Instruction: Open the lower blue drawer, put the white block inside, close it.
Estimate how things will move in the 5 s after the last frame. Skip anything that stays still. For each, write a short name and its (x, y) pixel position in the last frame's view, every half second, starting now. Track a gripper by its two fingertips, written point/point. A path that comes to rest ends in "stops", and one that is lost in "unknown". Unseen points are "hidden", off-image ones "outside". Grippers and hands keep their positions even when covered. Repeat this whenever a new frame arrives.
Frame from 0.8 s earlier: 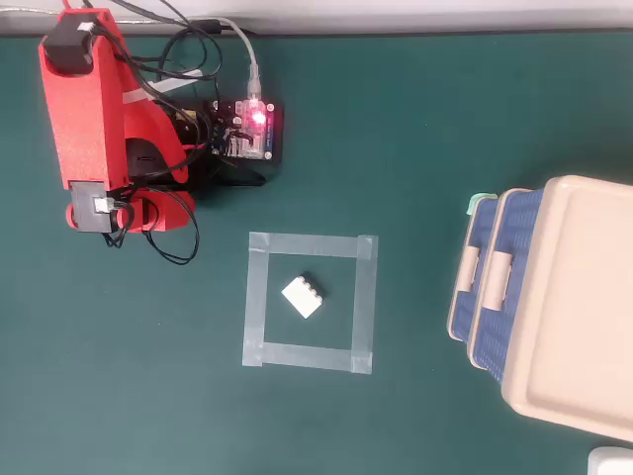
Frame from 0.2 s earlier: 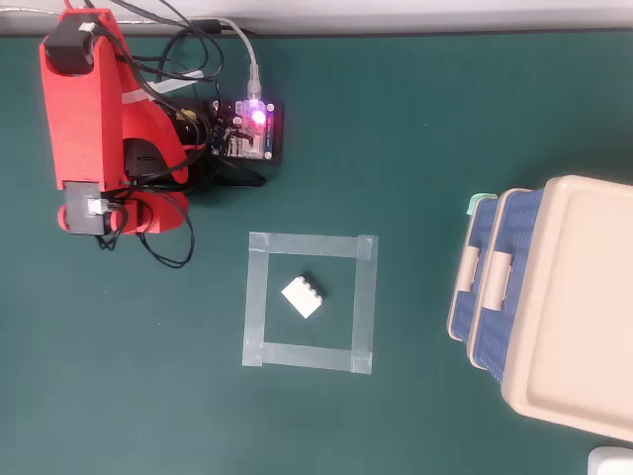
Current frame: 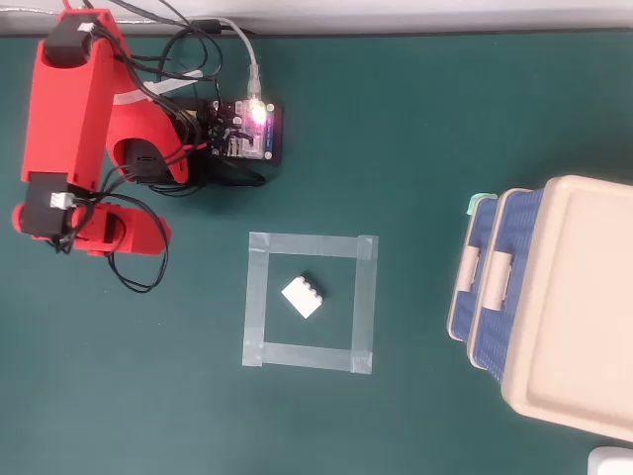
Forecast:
white block: (302, 297) (302, 297) (302, 297) (302, 297) (302, 297) (302, 297) (302, 297) (302, 297) (302, 297) (300, 299) (293, 317)
blue drawer with beige handle: (525, 281) (525, 281) (525, 281) (525, 281) (524, 281) (506, 278) (456, 269) stops
gripper: (133, 242)/(164, 243) (287, 279)/(311, 275) (399, 249)/(414, 245) (462, 263)/(468, 257) (479, 264)/(483, 262) (435, 278)/(438, 278) (386, 279)/(392, 281) (283, 280)/(306, 277) (294, 304)/(316, 289) (298, 314)/(317, 303) (298, 313)/(310, 306)

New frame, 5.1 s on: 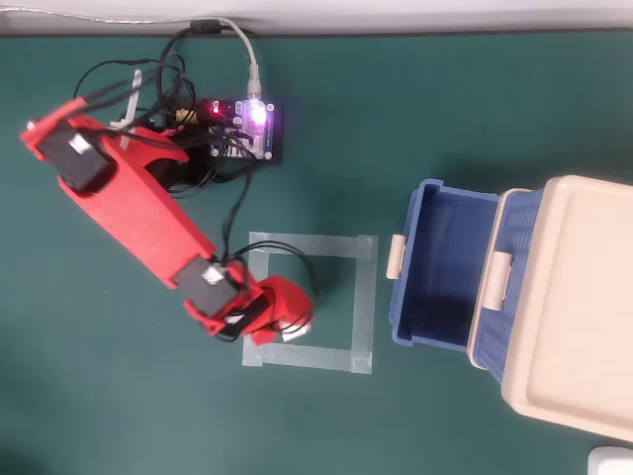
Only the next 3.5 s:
white block: (291, 322) (430, 295) (443, 290) (456, 285) hidden hidden hidden hidden
blue drawer with beige handle: (456, 269) (456, 269) (456, 269) (456, 269) (498, 276) (525, 281) stops
gripper: (297, 326)/(310, 319) (427, 291)/(443, 293) (451, 277)/(480, 278) (318, 243)/(349, 242) (427, 272)/(457, 270) (371, 292)/(403, 294) (124, 260)/(153, 259) (154, 211)/(180, 211)

